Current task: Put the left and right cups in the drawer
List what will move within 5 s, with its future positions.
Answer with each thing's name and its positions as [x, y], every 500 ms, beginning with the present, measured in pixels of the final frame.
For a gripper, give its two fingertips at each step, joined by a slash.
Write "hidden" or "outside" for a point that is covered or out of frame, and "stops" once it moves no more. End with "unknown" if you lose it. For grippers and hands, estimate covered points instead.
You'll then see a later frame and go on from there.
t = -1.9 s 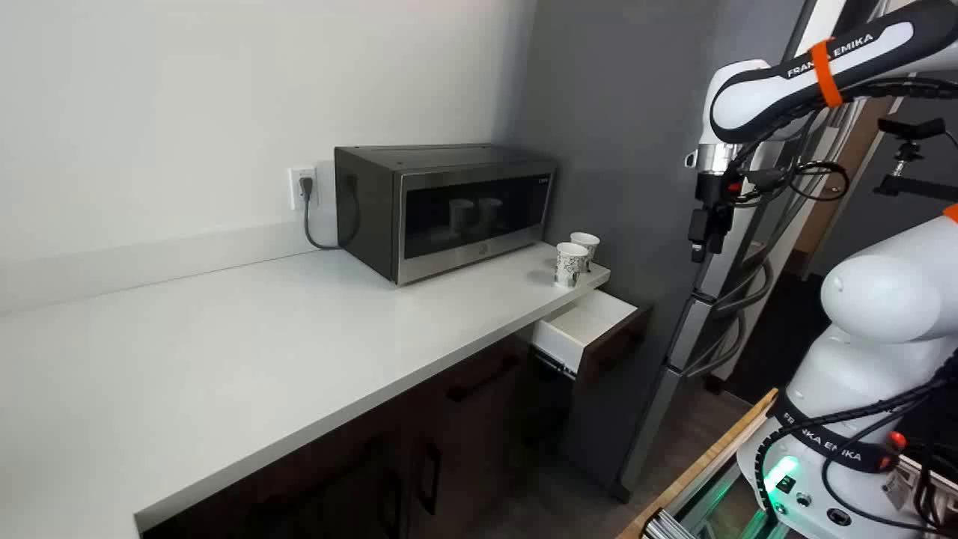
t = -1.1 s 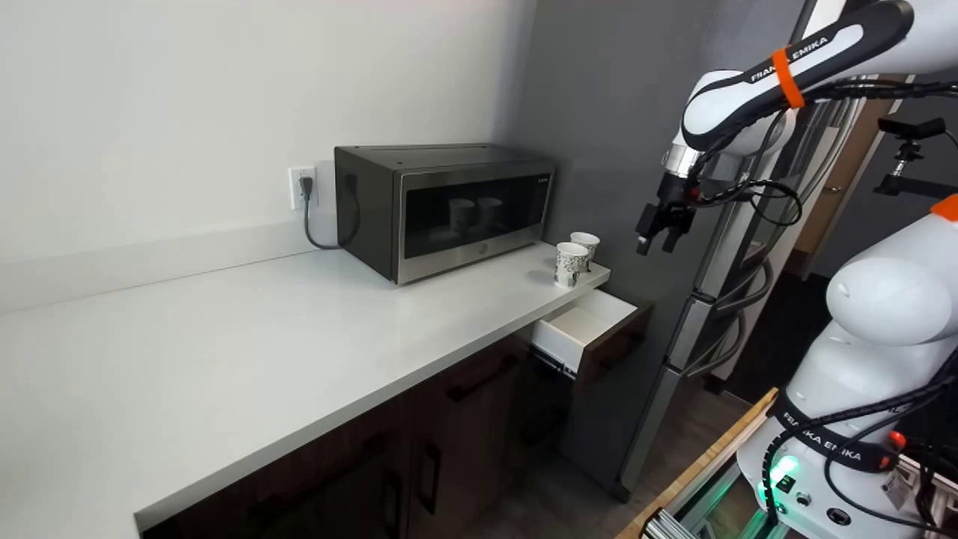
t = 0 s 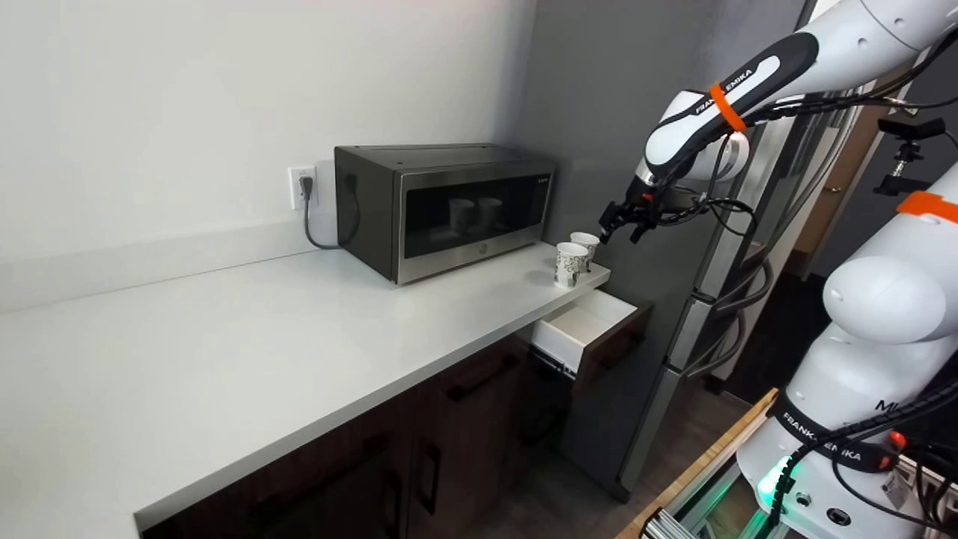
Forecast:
white patterned paper cup: [569, 265] [569, 265] [569, 265] [569, 265] [571, 266] [573, 266] [577, 272] [584, 286] [591, 300] [592, 313] [586, 324]
gripper: [631, 242]/[603, 243] [621, 238]/[593, 237] [607, 244]/[579, 242] [598, 247]/[571, 245] [587, 257]/[576, 256] [585, 257]/[584, 257] [591, 262]/[591, 262] [607, 276]/[607, 276] [611, 293]/[610, 293] [609, 305]/[608, 305] [600, 319]/[600, 319]

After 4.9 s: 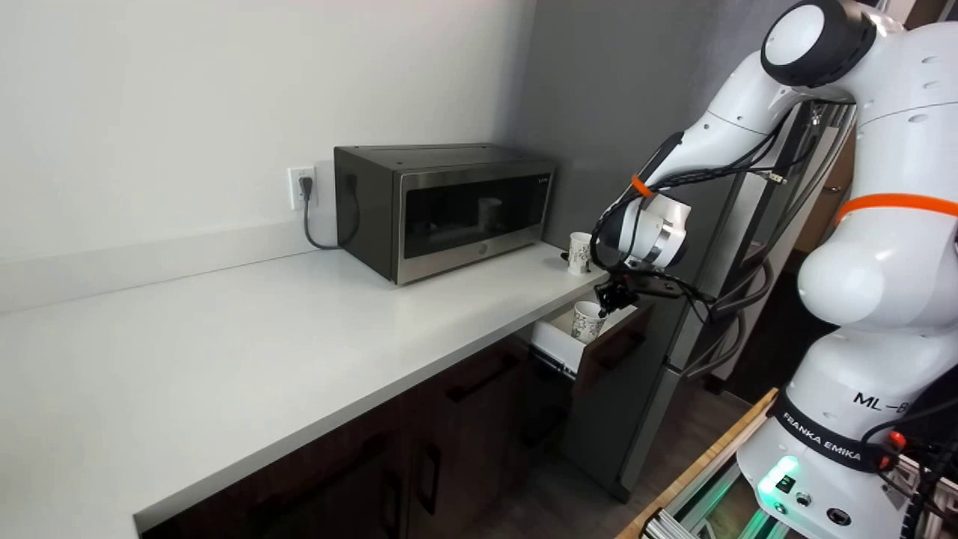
gripper: [601, 318]/[601, 317] [597, 325]/[596, 325] [597, 325]/[588, 324] [603, 313]/[579, 310] [621, 291]/[595, 288] [640, 265]/[613, 264] [639, 248]/[611, 244] [629, 243]/[602, 236] [614, 246]/[589, 239] [600, 247]/[591, 245] [597, 243]/[596, 243]

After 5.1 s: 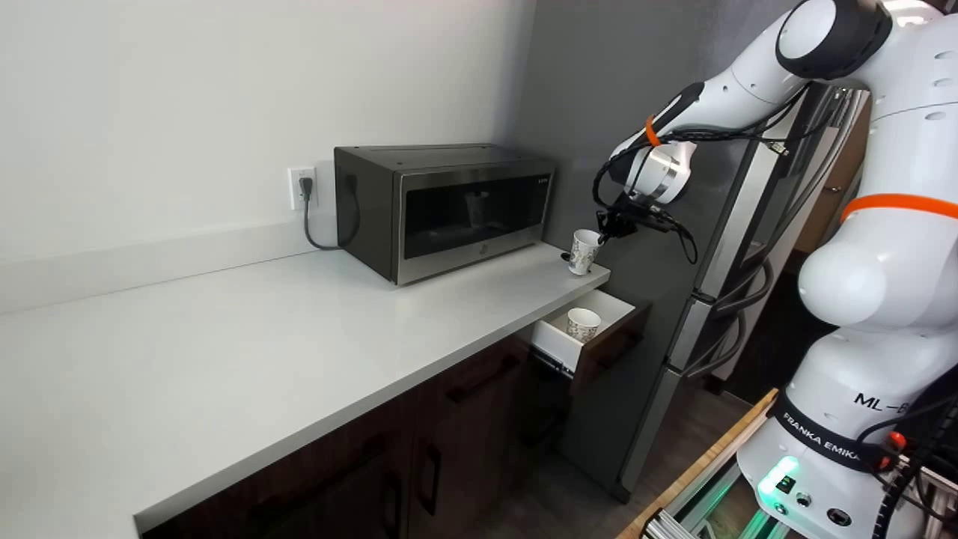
white patterned paper cup: [584, 252] [603, 268] [610, 284] [612, 296] [608, 298] [604, 301] [602, 305] [604, 311] stops
gripper: [600, 243]/[599, 243] [618, 257]/[617, 257] [630, 277]/[629, 277] [631, 288]/[630, 288] [630, 287]/[629, 286] [619, 290]/[617, 290] [618, 293]/[617, 292] [623, 291]/[606, 285] [633, 279]/[607, 271] [636, 272]/[614, 270] [633, 271]/[613, 273]

